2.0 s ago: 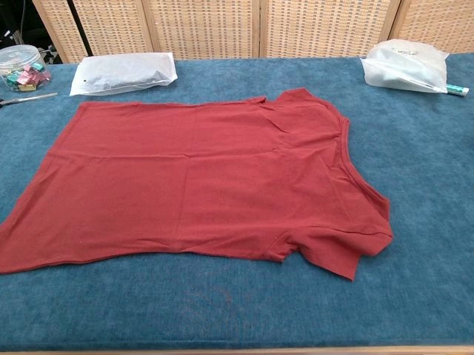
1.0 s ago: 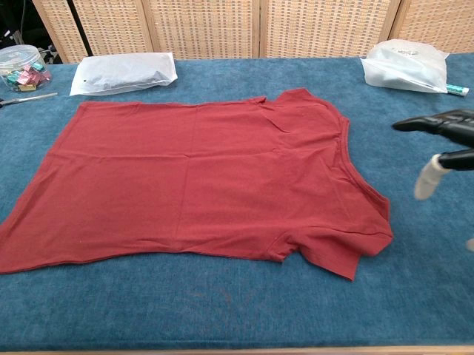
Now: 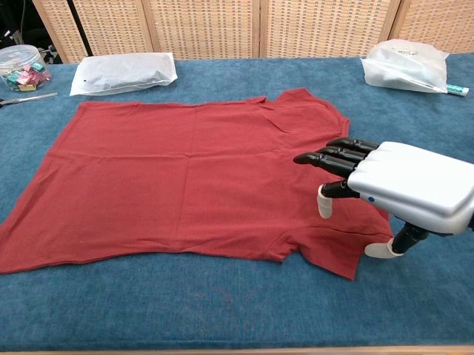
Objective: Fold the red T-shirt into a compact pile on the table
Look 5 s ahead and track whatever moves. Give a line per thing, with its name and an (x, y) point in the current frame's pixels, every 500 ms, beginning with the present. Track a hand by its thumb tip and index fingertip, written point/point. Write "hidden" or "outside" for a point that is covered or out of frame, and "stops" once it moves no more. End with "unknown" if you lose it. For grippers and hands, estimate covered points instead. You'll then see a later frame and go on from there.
red T-shirt: (201, 183) (201, 183) (201, 183) (201, 183) (201, 183) (201, 183) (201, 183) (202, 183) (202, 183) (203, 192) (206, 214)
left robot hand: outside outside outside outside outside outside (0, 269)/(11, 233) (0, 264)/(8, 242) (0, 261)/(0, 254) (0, 261)/(0, 254) outside
right robot hand: (366, 250)/(326, 217) (359, 246)/(327, 224) (353, 240)/(349, 233) (353, 234)/(350, 227) (358, 239)/(355, 231) (358, 238)/(356, 230) (360, 236)/(357, 228) (362, 234)/(359, 226) (365, 234)/(362, 226) (376, 250)/(373, 242) (402, 289)/(397, 280)

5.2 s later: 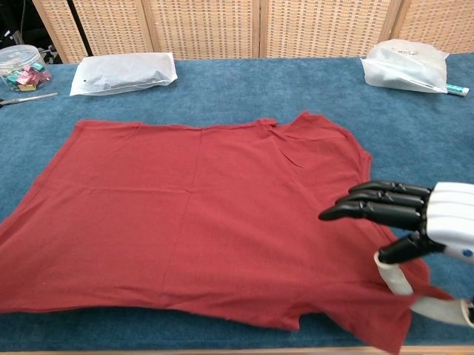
red T-shirt: (207, 223) (209, 254) (210, 273) (211, 261) (208, 230) (204, 198) (207, 189) (209, 190) stops
left robot hand: outside outside outside outside outside (4, 135)/(9, 131) (41, 129)/(46, 125) (52, 135)/(67, 107) (46, 139)/(68, 92) (25, 139)/(48, 95) (55, 141)/(71, 123)
right robot hand: (412, 304)/(407, 295) (447, 348)/(439, 346) (467, 354)/(464, 354) (466, 324)/(460, 315) (424, 240)/(418, 229) (374, 147)/(372, 138) (353, 135)/(351, 126) (364, 127)/(347, 84) (408, 120)/(376, 48) (473, 115)/(438, 38) outside

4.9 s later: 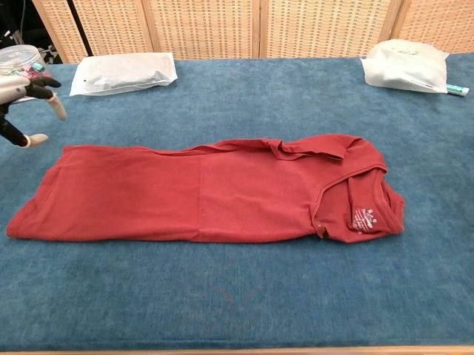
red T-shirt: (211, 192) (211, 192) (211, 192) (211, 192) (211, 192) (211, 192) (211, 192) (211, 192) (207, 191) (192, 187) (149, 180)
left robot hand: (47, 137)/(64, 118) (72, 154)/(86, 138) (74, 162)/(87, 147) (74, 165)/(85, 148) (76, 163)/(86, 149) (76, 158)/(86, 149) (76, 153)/(85, 149) (78, 149)/(85, 146) (73, 140)/(80, 138) (55, 135)/(61, 134) (16, 126)/(23, 125)

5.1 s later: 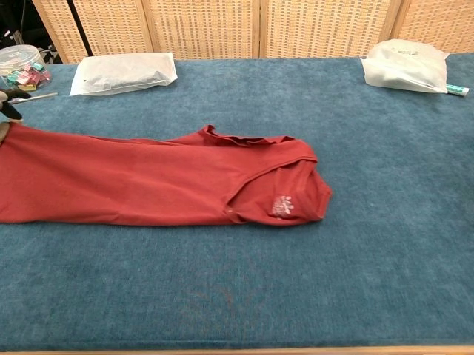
red T-shirt: (139, 178) (68, 171) (29, 168) (39, 168) (67, 159) (89, 162) (102, 170) stops
left robot hand: (7, 124)/(14, 124) outside outside outside (44, 68)/(51, 70) (111, 89)/(122, 82) (123, 135)/(153, 88) (123, 111)/(152, 40) (60, 113)/(86, 53) (35, 151)/(66, 108) (46, 154)/(78, 125)

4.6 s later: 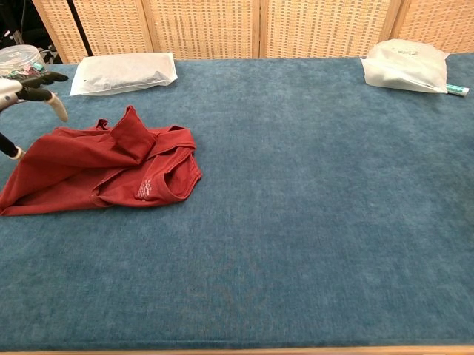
left robot hand: (33, 160)/(65, 120) (50, 153)/(81, 126) (64, 146)/(81, 133) (70, 122)/(79, 113) (107, 132)/(113, 125) (132, 161)/(157, 129) (126, 177)/(171, 98) (109, 141)/(140, 62) (132, 142)/(162, 96) (157, 149)/(186, 120) (170, 156)/(188, 138)

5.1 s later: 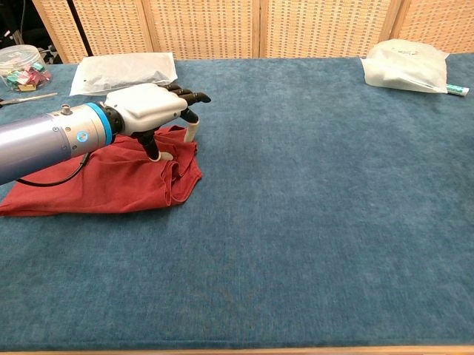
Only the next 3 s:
left robot hand: (172, 158)/(187, 141) (173, 149)/(179, 141) (170, 135)/(175, 129) (164, 114)/(170, 108) (179, 119)/(185, 114) (182, 131)/(209, 106) (168, 118)/(205, 62)

